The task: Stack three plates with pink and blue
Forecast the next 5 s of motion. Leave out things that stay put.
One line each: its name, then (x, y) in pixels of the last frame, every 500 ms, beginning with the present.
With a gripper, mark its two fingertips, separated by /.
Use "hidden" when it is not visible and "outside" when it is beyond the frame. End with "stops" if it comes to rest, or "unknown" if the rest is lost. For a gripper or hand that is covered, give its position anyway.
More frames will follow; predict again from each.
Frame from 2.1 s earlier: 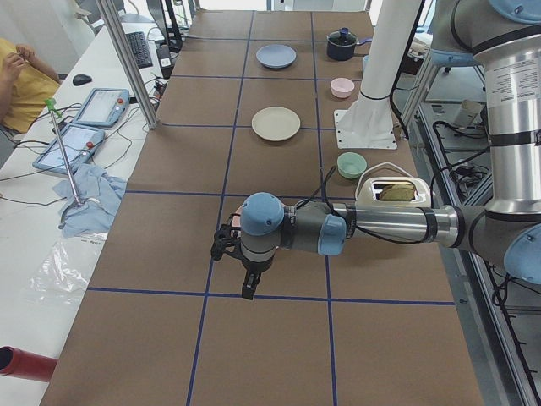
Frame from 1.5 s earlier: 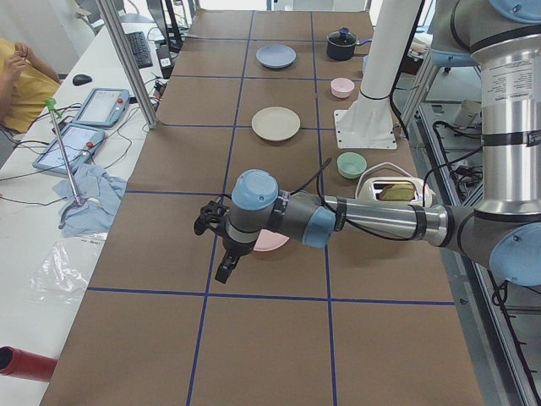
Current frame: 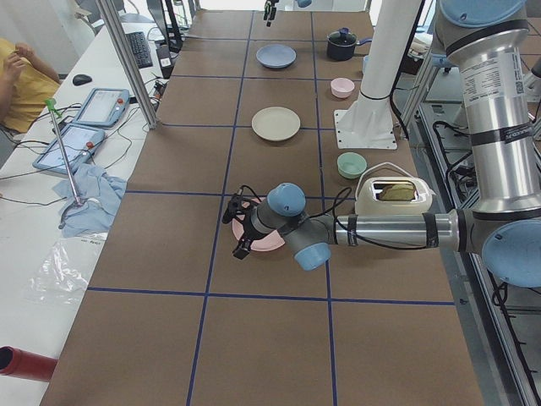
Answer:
pink plate: (261, 224) (261, 224) (261, 224) (264, 221) (268, 217) (263, 188) (258, 148) (265, 125) (271, 124) stops
robot's left gripper: (235, 251)/(246, 228) (252, 257)/(256, 234) (260, 261)/(262, 242) (262, 256)/(263, 246) (265, 241)/(265, 240) (262, 206)/(262, 205) (256, 166)/(256, 165) (269, 137)/(269, 137) (274, 133)/(274, 132) (270, 136)/(271, 125) (259, 154)/(266, 137)

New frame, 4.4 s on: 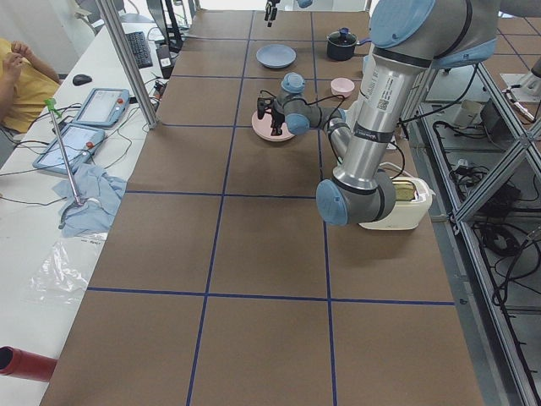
blue plate: (276, 56) (276, 56) (276, 56) (276, 56) (276, 56) (274, 58) (265, 63) (267, 77) (272, 92) (277, 107) (277, 114)
robot's left gripper: (273, 135)/(273, 128) (260, 148)/(265, 131) (261, 158)/(269, 141) (262, 158)/(269, 140) (262, 158)/(269, 140) (262, 158)/(269, 140) (248, 164)/(259, 147) (221, 208)/(237, 190) (231, 271)/(243, 245) (232, 277)/(244, 250) (234, 279)/(246, 252)
robot's right gripper: (269, 28)/(266, 22) (270, 32)/(268, 26) (276, 42)/(275, 36) (278, 46)/(278, 41) (278, 48)/(278, 46) (276, 48)/(276, 48) (263, 52)/(263, 52) (247, 59)/(247, 59) (260, 71)/(260, 71) (275, 92)/(275, 92) (276, 100)/(276, 98)

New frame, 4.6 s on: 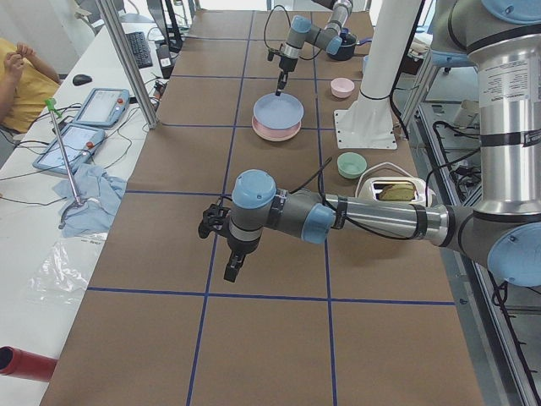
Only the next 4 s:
robot's left gripper: (232, 277)/(244, 250) (236, 280)/(247, 253) (242, 285)/(252, 257) (261, 284)/(268, 255) (266, 288)/(273, 259) (263, 300)/(269, 270) stops
robot's right gripper: (277, 95)/(277, 95) (275, 100)/(275, 97) (263, 83)/(263, 75) (254, 49)/(251, 41) (265, 17)/(261, 10) (280, 2)/outside outside stops

